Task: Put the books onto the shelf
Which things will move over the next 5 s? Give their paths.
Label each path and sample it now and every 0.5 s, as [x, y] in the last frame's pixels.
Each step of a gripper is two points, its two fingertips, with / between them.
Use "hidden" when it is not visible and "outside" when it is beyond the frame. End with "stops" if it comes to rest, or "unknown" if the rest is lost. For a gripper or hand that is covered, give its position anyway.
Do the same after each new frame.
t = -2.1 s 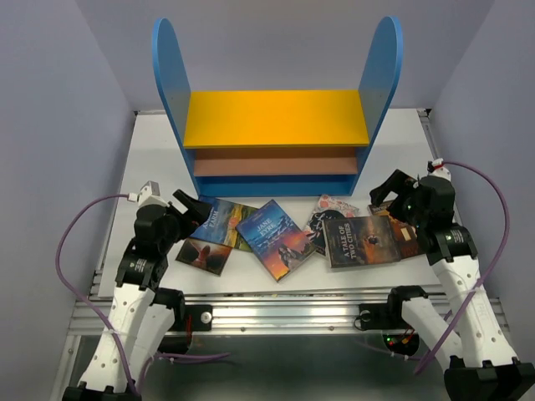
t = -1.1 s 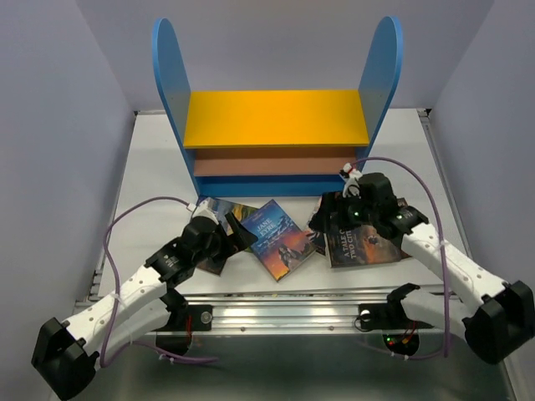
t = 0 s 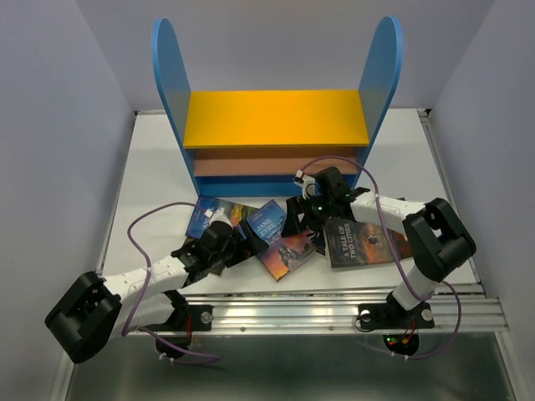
Jane Eyre book: [276, 240] [270, 245] [269, 244] [267, 244] [267, 247] [268, 247] [269, 244] [270, 240] [268, 235] [266, 198] [262, 132]
robot's left gripper: [248, 254]/[267, 245] [248, 254]/[267, 245] [247, 255]/[265, 246] [246, 257]/[262, 247] [248, 256]/[263, 247] [248, 249]/[261, 241] [251, 254]/[258, 249] [255, 234]/[258, 233] [253, 236]/[257, 235] [246, 203]/[251, 202] [242, 107]/[249, 104]
robot's right gripper: [282, 236]/[297, 230] [287, 243]/[292, 241] [286, 238]/[289, 238] [284, 239]/[288, 240] [286, 243]/[289, 246] [287, 242]/[290, 245] [285, 241]/[288, 244] [285, 249]/[288, 252] [278, 227]/[294, 232] [312, 201]/[336, 204] [317, 200]/[343, 203]

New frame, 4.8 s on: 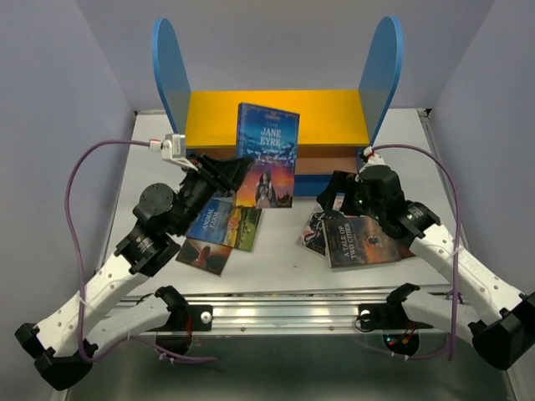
Jane Eyre book: [267, 157] [256, 102] [238, 103] [244, 105] [246, 112] [246, 120] [246, 126] [247, 128] [247, 129] [241, 126] [235, 124]
robot's left gripper: [243, 156]/[250, 156] [239, 96]/[245, 89] [222, 106]/[226, 97] [230, 115]/[232, 106] [233, 132]/[234, 123] [233, 140]/[236, 130] [228, 155]/[232, 125] [221, 137]/[239, 116] [269, 164]/[269, 164] [264, 167]/[264, 167] [248, 160]/[248, 160]
robot's right gripper: [319, 197]/[344, 200] [316, 199]/[342, 201] [315, 202]/[340, 204] [310, 207]/[335, 208] [310, 207]/[335, 208] [309, 209]/[333, 210] [308, 211]/[332, 210] [306, 173]/[314, 172] [295, 141]/[300, 140] [287, 131]/[292, 130] [277, 120]/[281, 119]

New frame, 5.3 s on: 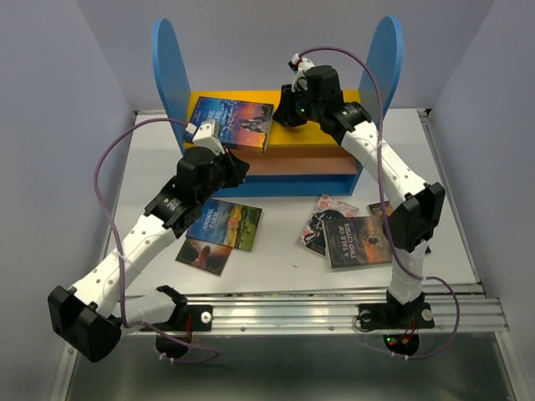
robot's left gripper: [247, 164]/[247, 164] [246, 160]/[246, 160] [242, 154]/[242, 154] [235, 147]/[235, 147] [229, 146]/[229, 146] [226, 145]/[226, 145] [214, 184]/[237, 181] [216, 236]/[236, 224] [210, 231]/[230, 215] [201, 231]/[219, 214] [202, 226]/[220, 209]
robot's right gripper: [272, 117]/[277, 116] [267, 114]/[272, 112] [264, 111]/[272, 109] [263, 110]/[270, 108] [268, 106]/[279, 103] [282, 94]/[295, 92] [310, 173]/[334, 168] [287, 227]/[307, 224] [260, 220]/[280, 224] [252, 214]/[271, 221] [246, 211]/[263, 220]

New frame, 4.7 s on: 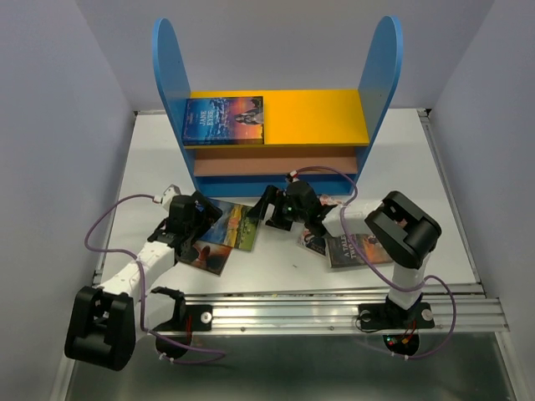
Animal Farm book: [224, 224] [224, 224] [223, 223] [225, 223] [232, 224] [237, 221] [240, 220] [234, 225] [228, 223] [217, 180] [227, 141]
robot's left gripper: [201, 228]/[219, 211] [203, 225]/[220, 209] [203, 225]/[221, 208] [205, 224]/[223, 208] [210, 221]/[226, 207] [215, 237]/[228, 221] [218, 237]/[227, 221] [223, 226]/[224, 224] [220, 224]/[221, 223] [207, 181]/[208, 180] [216, 118]/[218, 117]
robot's right gripper: [249, 213]/[267, 221] [244, 211]/[261, 219] [245, 212]/[254, 217] [247, 218]/[248, 219] [261, 216]/[262, 217] [267, 214]/[268, 215] [264, 217]/[265, 218] [260, 227]/[261, 229] [260, 215]/[274, 230] [306, 190]/[322, 202] [315, 191]/[335, 202]

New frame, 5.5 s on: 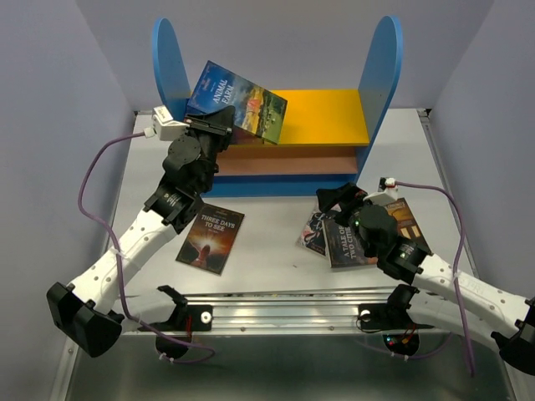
Animal Farm book: [237, 102] [228, 114] [226, 115] [226, 115] [223, 116] stops
robot's left gripper: [229, 108]/[230, 106] [221, 120]/[222, 117] [218, 122]/[219, 120] [220, 122]/[221, 119] [214, 125]/[214, 122] [210, 135]/[210, 116] [211, 143]/[211, 112] [208, 146]/[212, 116] [205, 143]/[211, 113] stops
robot's right gripper: [319, 189]/[340, 199] [321, 188]/[341, 199] [319, 186]/[340, 197] [319, 186]/[340, 196] [317, 186]/[339, 196] [316, 187]/[338, 197] [288, 176]/[314, 177] [259, 163]/[287, 151] [249, 155]/[277, 142] [244, 147]/[268, 135] [241, 146]/[262, 135]

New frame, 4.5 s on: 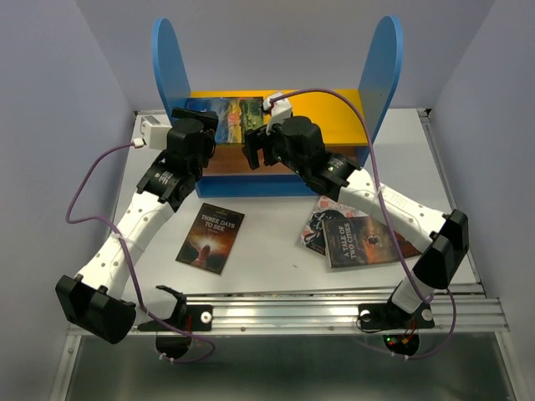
robot's left gripper: [205, 142]/[212, 113] [205, 140]/[214, 112] [208, 140]/[218, 113] [209, 139]/[213, 126] [210, 138]/[214, 127] [209, 141]/[210, 138] [205, 143]/[205, 143] [203, 142]/[203, 142] [204, 141]/[204, 141] stops
robot's right gripper: [244, 147]/[268, 135] [241, 146]/[262, 135] [242, 143]/[262, 133] [242, 144]/[261, 133] [242, 143]/[261, 133] [244, 140]/[263, 131] stops

